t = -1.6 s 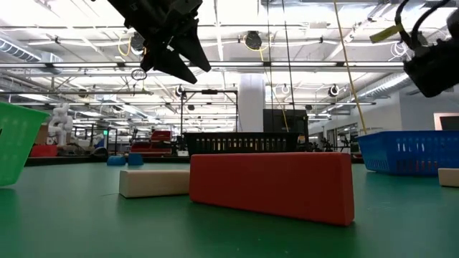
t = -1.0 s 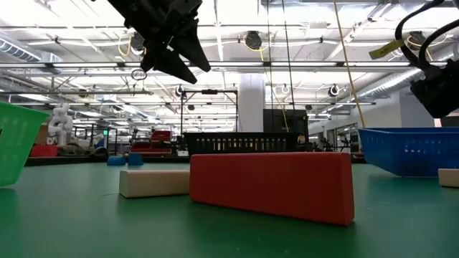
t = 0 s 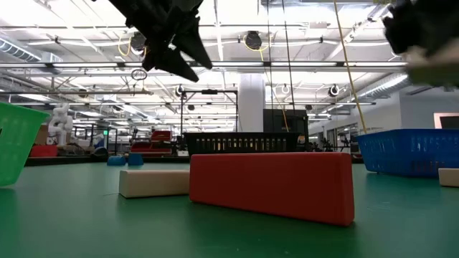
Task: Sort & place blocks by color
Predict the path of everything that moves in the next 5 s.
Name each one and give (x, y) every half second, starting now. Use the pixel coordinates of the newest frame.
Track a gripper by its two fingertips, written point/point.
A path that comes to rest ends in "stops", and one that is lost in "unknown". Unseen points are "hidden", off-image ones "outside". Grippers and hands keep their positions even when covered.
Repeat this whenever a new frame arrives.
plain wooden block: (439, 66) (376, 44) (312, 23) (261, 5) (259, 3) (253, 0) (241, 0) hidden (183, 18) (14, 27) hidden
robot's left gripper: (200, 80)/(213, 67) (237, 26)/(245, 1) (240, 15)/outside (240, 8)/outside (249, 8)/outside (252, 6)/outside (254, 6)/outside (257, 0)/outside (189, 49)/(190, 24) outside outside
robot's right gripper: (430, 57)/(440, 75) (295, 8)/(297, 24) outside/(267, 2) outside outside outside outside outside outside/(301, 10) outside outside

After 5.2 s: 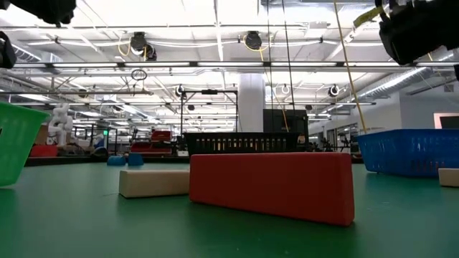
long wooden plank: (453, 178) (453, 178) (453, 178) (454, 177) (454, 177) (453, 179) (448, 177) (422, 178) (407, 179) stops
robot's left gripper: outside outside outside outside outside (15, 100)/outside (57, 107)/(47, 93) (113, 111)/(111, 101) (171, 84)/(172, 68) (165, 86)/(165, 69) (163, 83)/(166, 65)
robot's right gripper: outside outside outside outside outside outside outside outside (413, 106)/(413, 111) (382, 70)/(373, 107) (353, 105)/(345, 126)

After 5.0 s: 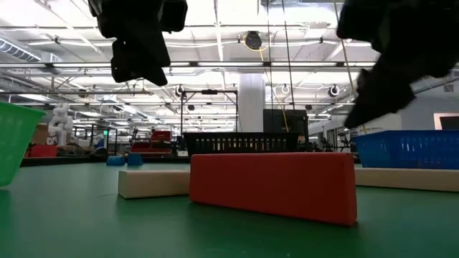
long wooden plank: (407, 179) (407, 179) (407, 179) (407, 179) (367, 85) (309, 19) (293, 12) (284, 12) (276, 14) (274, 20) hidden
robot's left gripper: (163, 83)/(166, 65) (185, 61)/(191, 38) (183, 47)/(189, 21) (183, 46)/(188, 21) outside outside (247, 2)/outside (247, 8)/outside (248, 13)/outside (249, 13)/(251, 5) (236, 42)/(240, 34)
robot's right gripper: (353, 105)/(345, 126) (385, 124)/(376, 143) (411, 195)/(392, 194) (387, 201)/(379, 195) (339, 81)/(334, 90) outside/(276, 8) (268, 6)/(270, 15) (262, 3)/(265, 12) (255, 3)/(259, 12) (254, 3)/(258, 13) (263, 8)/(266, 22)

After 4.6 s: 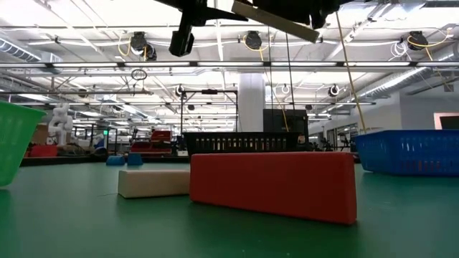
robot's left gripper: (248, 16)/(250, 8) (231, 51)/(235, 44) outside outside outside outside outside (118, 77)/(125, 68) (134, 109)/(141, 108) (124, 135)/(131, 136) (116, 151)/(123, 152)
robot's right gripper: (254, 4)/(258, 14) (273, 10)/(275, 27) (326, 41)/(325, 62) (335, 52)/(334, 72) (335, 52)/(334, 72) (334, 51)/(333, 71) (328, 54)/(330, 74) (301, 46)/(306, 63) (293, 59)/(300, 71) (294, 76)/(302, 83) (301, 85)/(309, 88)

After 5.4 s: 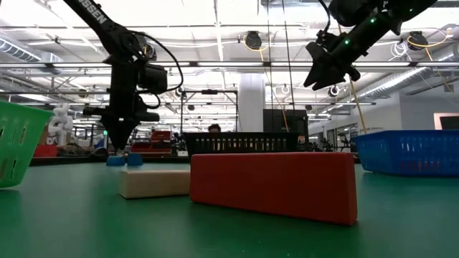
small blue block: (116, 161) (116, 161) (116, 161) (116, 161) (115, 161) (116, 161) (116, 161) (134, 148) (176, 116) (205, 103) (219, 120)
small blue block: (135, 159) (135, 159) (135, 159) (137, 159) (139, 160) (140, 160) (141, 160) (144, 160) (152, 159) stops
robot's left gripper: (118, 149)/(123, 149) (111, 148)/(126, 150) (110, 148)/(128, 150) (114, 157)/(129, 158) (120, 153)/(135, 153) (117, 153)/(131, 154) (111, 164)/(126, 165) (120, 165)/(130, 164) (164, 128)/(172, 124) (206, 98)/(213, 91) (219, 117)/(226, 110)

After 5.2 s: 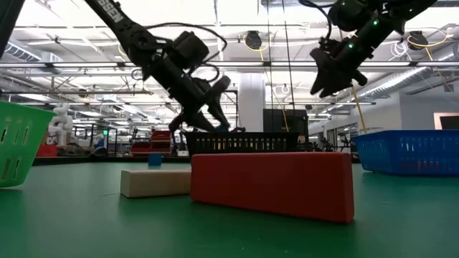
robot's left gripper: (221, 133)/(229, 127) (218, 138)/(231, 129) (232, 121)/(240, 111) (242, 103)/(247, 91) (237, 78)/(242, 66) (233, 79)/(238, 68) (233, 81)/(237, 70) (230, 89)/(235, 78) (226, 94)/(232, 83) (223, 93)/(228, 82) (223, 93)/(228, 82)
robot's right gripper: (311, 94)/(319, 98) (321, 105)/(329, 105) (339, 125)/(350, 127) (328, 129)/(335, 130) (315, 117)/(324, 118) (322, 138)/(327, 134) (324, 154)/(327, 150) (318, 145)/(324, 143) (329, 142)/(347, 145) (337, 152)/(355, 154) (338, 155)/(351, 157)

